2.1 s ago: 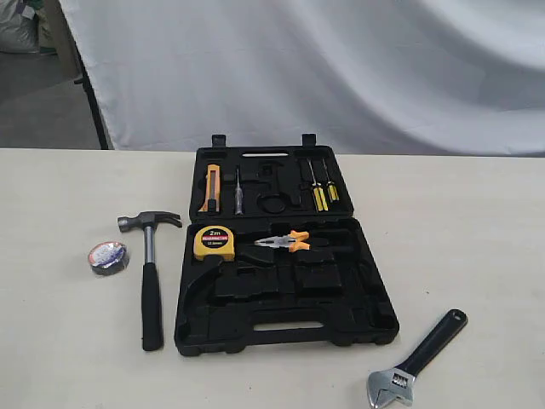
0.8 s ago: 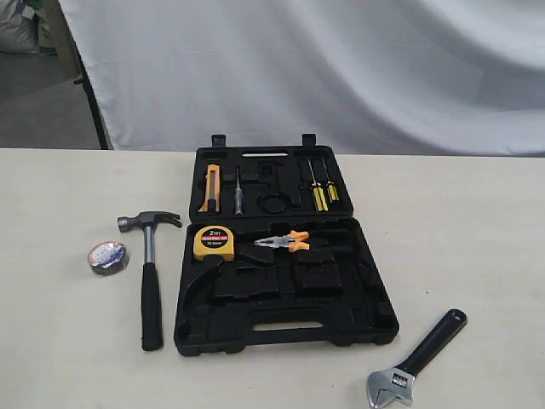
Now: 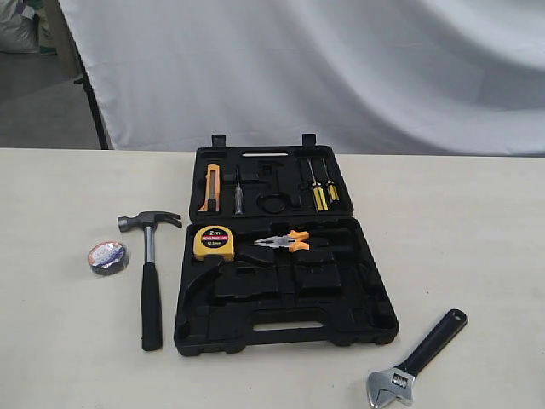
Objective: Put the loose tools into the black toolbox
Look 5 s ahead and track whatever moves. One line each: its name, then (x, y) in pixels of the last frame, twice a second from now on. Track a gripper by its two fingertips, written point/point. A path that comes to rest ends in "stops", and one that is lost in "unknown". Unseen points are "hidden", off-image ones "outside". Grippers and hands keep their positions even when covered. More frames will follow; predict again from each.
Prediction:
roll of electrical tape: (108, 258) (108, 258) (108, 258) (108, 258) (108, 258) (108, 258) (108, 258) hidden hidden (119, 261) hidden
robot's right gripper: outside outside outside (493, 209)/(493, 209) (370, 192)/(370, 192) (136, 251)/(136, 250) (69, 263)/(111, 241) (81, 271)/(118, 245) (74, 283)/(112, 254) (84, 272)/(118, 241) (96, 289)/(126, 261)

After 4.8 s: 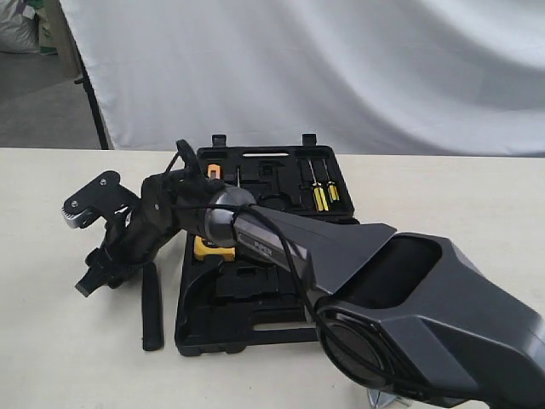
roll of electrical tape: hidden hidden hidden (265, 190) (272, 181) hidden hidden hidden (274, 200) stops
robot's right gripper: (93, 282)/(124, 253) (81, 247)/(115, 218) (151, 188)/(185, 165) (237, 199)/(267, 185) (250, 183)/(279, 171) (261, 187)/(290, 180) (255, 194)/(284, 190) (255, 202)/(284, 197) (246, 195)/(294, 187) (259, 141)/(285, 135) (218, 184)/(218, 184)

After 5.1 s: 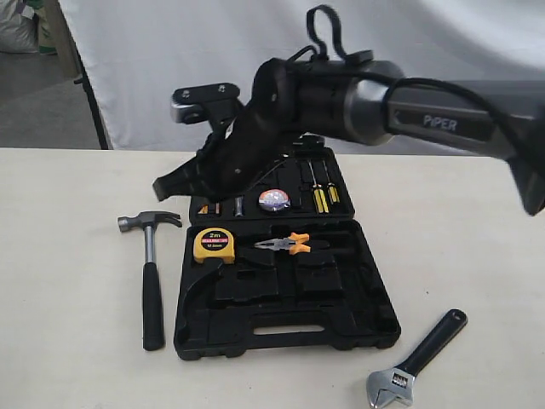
claw hammer with black grip: (151, 277) (151, 277) (151, 277) (147, 299) (141, 337) (135, 374) (162, 400) (181, 407) stops
open black toolbox: (282, 256) (282, 256) (282, 256) (284, 256) (288, 255) (291, 254) stops
robot's right gripper: (200, 200)/(200, 200) (123, 256)/(163, 239) (115, 272)/(155, 249) (129, 282)/(148, 271) (122, 310)/(139, 300) (97, 388)/(114, 374) outside/(172, 406) outside outside/(194, 395) outside/(162, 371) outside/(160, 371)

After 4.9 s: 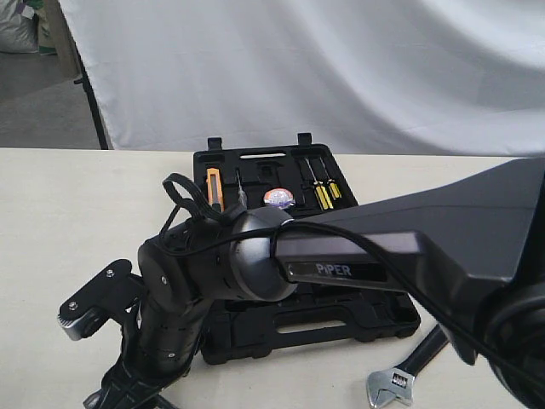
claw hammer with black grip: (181, 407) (187, 407) (191, 407) (238, 366) (305, 285) (306, 295) (304, 295) stops
robot's right gripper: outside/(160, 371) (135, 401)/(147, 387) (142, 406)/(153, 392) (156, 348)/(166, 332) (244, 280)/(248, 267) (246, 315)/(245, 301) (245, 316)/(244, 303) (240, 313)/(239, 299) (240, 324)/(238, 277) (227, 262)/(228, 247) (235, 302)/(235, 302)

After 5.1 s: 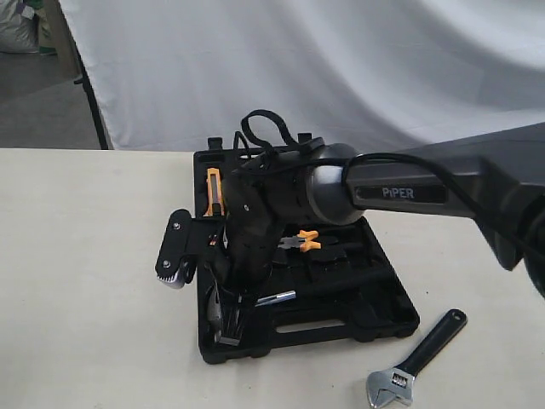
robot's right gripper: (235, 301)/(235, 301) (235, 260)/(235, 260) (250, 301)/(250, 301) (252, 286)/(252, 286) (265, 300)/(265, 300) (265, 296)/(265, 296) (257, 268)/(257, 268) (261, 277)/(261, 277) (273, 306)/(273, 306) (264, 300)/(264, 300) (263, 272)/(263, 272)

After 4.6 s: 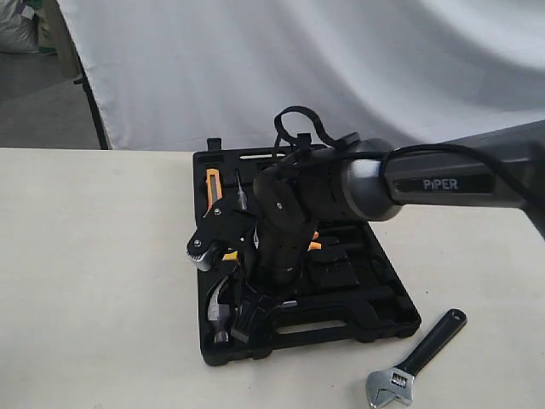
adjustable wrench: (416, 361) (416, 361) (416, 361) (416, 361) (416, 361) (416, 361) (416, 361) (416, 361) (416, 363) (383, 375) (363, 350)
robot's right gripper: (265, 312)/(265, 312) (262, 260)/(262, 260) (265, 255)/(265, 255) (277, 268)/(277, 268) (302, 292)/(302, 292) (325, 340)/(363, 265) outside/(426, 361) outside/(392, 351) outside/(386, 380) outside (317, 377)/(324, 341)

